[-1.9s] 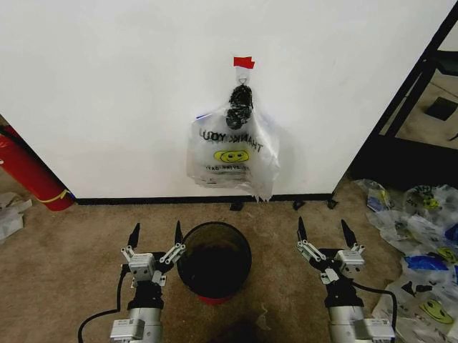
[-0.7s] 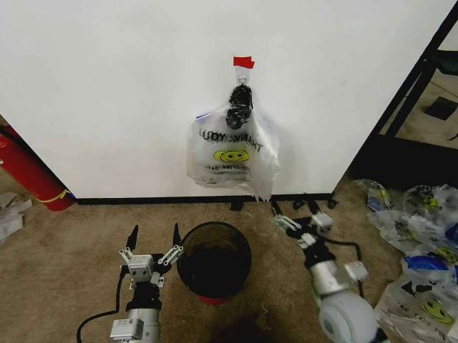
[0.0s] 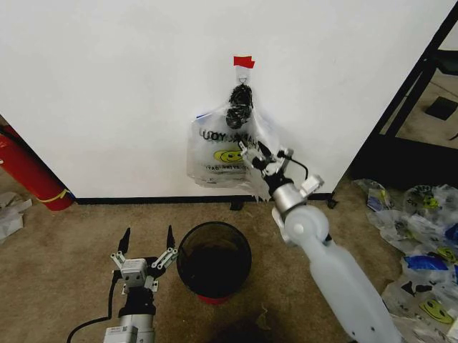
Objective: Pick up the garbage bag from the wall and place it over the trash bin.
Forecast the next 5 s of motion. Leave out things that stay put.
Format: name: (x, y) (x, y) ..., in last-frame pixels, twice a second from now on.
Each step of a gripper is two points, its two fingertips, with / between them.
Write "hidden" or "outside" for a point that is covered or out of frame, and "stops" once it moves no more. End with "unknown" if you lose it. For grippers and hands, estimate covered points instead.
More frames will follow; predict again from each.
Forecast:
clear plastic bag with smiley print and blue tape: (234, 151) (234, 151) (234, 151) (234, 151) (234, 151) (233, 152) (233, 152) (236, 157) (240, 163) (240, 173) (253, 176)
robot's left gripper: (131, 230)/(170, 227) (133, 229)/(170, 227) (133, 230)/(170, 227) (133, 230)/(170, 227) (133, 229)/(171, 227) (134, 229)/(172, 226) (136, 228)/(174, 226) (137, 228)/(175, 226) (140, 228)/(178, 227) stops
robot's right gripper: (259, 143)/(240, 138) (243, 128)/(227, 119) (243, 120)/(228, 110) (239, 113)/(232, 108) (239, 110)/(239, 110) (241, 122)/(241, 122) (241, 147)/(241, 147) (240, 163)/(240, 163) (245, 190)/(245, 190) (247, 208)/(247, 208) (253, 225)/(252, 225)

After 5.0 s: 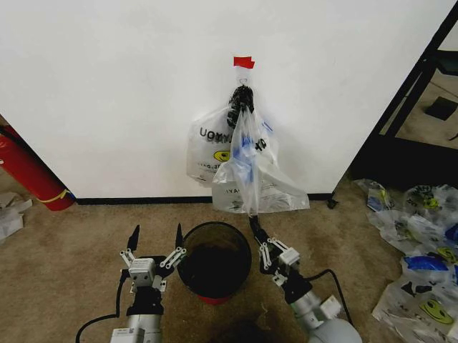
clear plastic bag with smiley print and blue tape: (253, 176) (249, 176) (252, 180) (248, 174) (246, 165) (245, 161) (247, 161) (247, 161) (247, 161) (245, 161) (244, 165)
robot's left gripper: (141, 227)/(179, 226) (143, 227)/(180, 226) (143, 227)/(180, 226) (143, 222)/(180, 221) (165, 186)/(202, 197) (193, 165)/(226, 183) (243, 169)/(270, 186) (243, 164)/(263, 179) (236, 175)/(248, 188) (231, 178)/(233, 180) (229, 170)/(229, 170)
robot's right gripper: (253, 225)/(252, 225) (255, 250)/(254, 250) (256, 265)/(256, 265) (266, 241)/(266, 242) (265, 202)/(265, 202) (248, 205)/(247, 205) (263, 205)/(263, 205) (267, 204)/(267, 204) (271, 202)/(271, 202) (273, 200)/(273, 200) (277, 199)/(277, 199)

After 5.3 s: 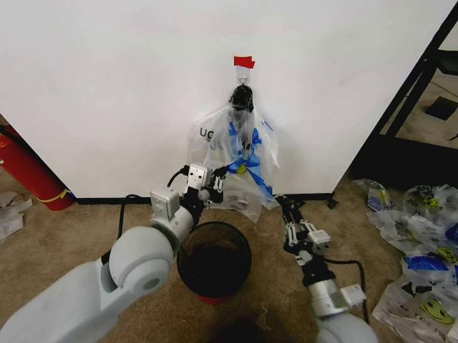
clear plastic bag with smiley print and blue tape: (243, 167) (243, 166) (245, 164) (246, 162) (245, 163) (245, 164) (250, 164) (257, 164) (266, 161) (272, 157) (276, 156)
robot's left gripper: (225, 167)/(225, 167) (227, 173)/(227, 173) (249, 177)/(249, 177) (239, 175)/(239, 175) (241, 179)/(241, 179) (242, 181)/(242, 181) (240, 178)/(240, 178) (226, 172)/(226, 172) (213, 170)/(227, 174) (221, 151)/(251, 168) (257, 148)/(274, 167)
robot's right gripper: (287, 204)/(284, 205) (320, 195)/(298, 201) (306, 171)/(280, 187) (281, 166)/(260, 190) (265, 168)/(250, 192) (255, 172)/(246, 190) (255, 176)/(253, 180) (279, 159)/(279, 159) (302, 137)/(302, 137) (300, 143)/(300, 143) (323, 144)/(323, 144)

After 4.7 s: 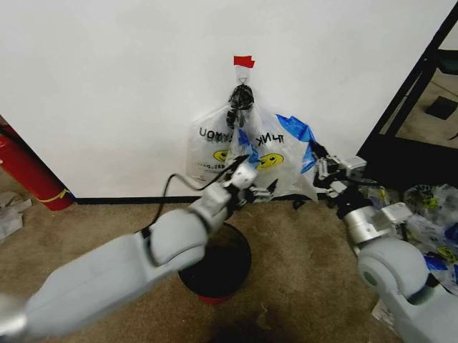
clear plastic bag with smiley print and blue tape: (273, 157) (278, 155) (287, 167) (298, 174) (305, 173) (304, 170) (304, 170) (304, 170) (284, 173) (263, 176) (243, 187)
robot's left gripper: (247, 156)/(274, 178) (256, 149)/(271, 167) (263, 156)/(276, 175) (266, 169)/(270, 175) (264, 179)/(265, 180) (264, 185)/(270, 190) (290, 200)/(291, 200) (304, 205)/(304, 205) (264, 178)/(264, 178) (225, 157)/(225, 157) (194, 156)/(195, 156)
robot's right gripper: (312, 143)/(311, 143) (324, 146)/(324, 146) (323, 146)/(323, 146) (323, 144)/(323, 144) (326, 120)/(326, 120) (320, 121)/(320, 121) (317, 122)/(317, 122) (317, 121)/(316, 121) (343, 120)/(343, 120) (329, 143)/(329, 143) (290, 152)/(289, 152)

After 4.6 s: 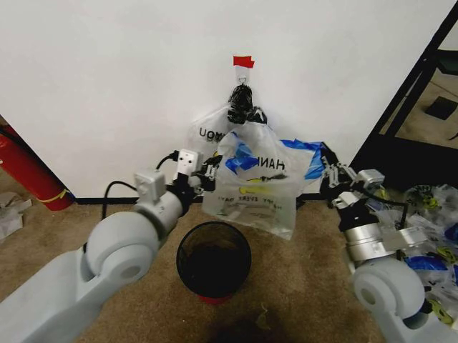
clear plastic bag with smiley print and blue tape: (259, 177) (239, 190) (219, 203) (213, 217) (212, 226) (213, 230) (214, 234) (212, 239) (213, 241) stops
robot's left gripper: (219, 157)/(219, 157) (185, 159)/(185, 159) (177, 191)/(177, 191) (171, 213)/(171, 213) (165, 220)/(165, 220) (165, 228)/(165, 228) (174, 238)/(174, 238) (172, 243)/(172, 243) (173, 249)/(174, 249) (164, 215)/(183, 220) (177, 230)/(198, 247)
robot's right gripper: (322, 147)/(322, 147) (278, 151)/(278, 151) (264, 168)/(264, 168) (244, 186)/(244, 186) (231, 206)/(231, 206) (225, 220)/(225, 220) (257, 228)/(257, 228) (247, 245)/(247, 245) (251, 254)/(250, 254) (248, 238)/(248, 238) (233, 242)/(233, 242)

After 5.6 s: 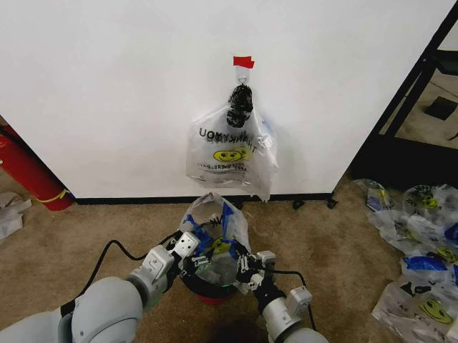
clear plastic bag with smiley print and blue tape: (216, 239) (216, 239) (215, 239) (215, 238) (218, 251) (221, 264) stops
robot's left gripper: (195, 233)/(212, 248) (197, 243)/(206, 251) (201, 249)/(201, 249) (196, 233)/(197, 233) (190, 262)/(190, 262) (186, 291)/(186, 291) (182, 280)/(182, 280) (187, 277)/(187, 277) (180, 278)/(180, 278) (182, 281)/(182, 281) (171, 286)/(187, 289)
robot's right gripper: (235, 242)/(235, 242) (238, 240)/(238, 240) (239, 239)/(239, 239) (248, 227)/(248, 227) (259, 249)/(259, 249) (272, 273)/(272, 273) (267, 265)/(267, 265) (262, 257)/(262, 257) (267, 258)/(267, 257) (269, 258)/(269, 258) (282, 259)/(271, 258)

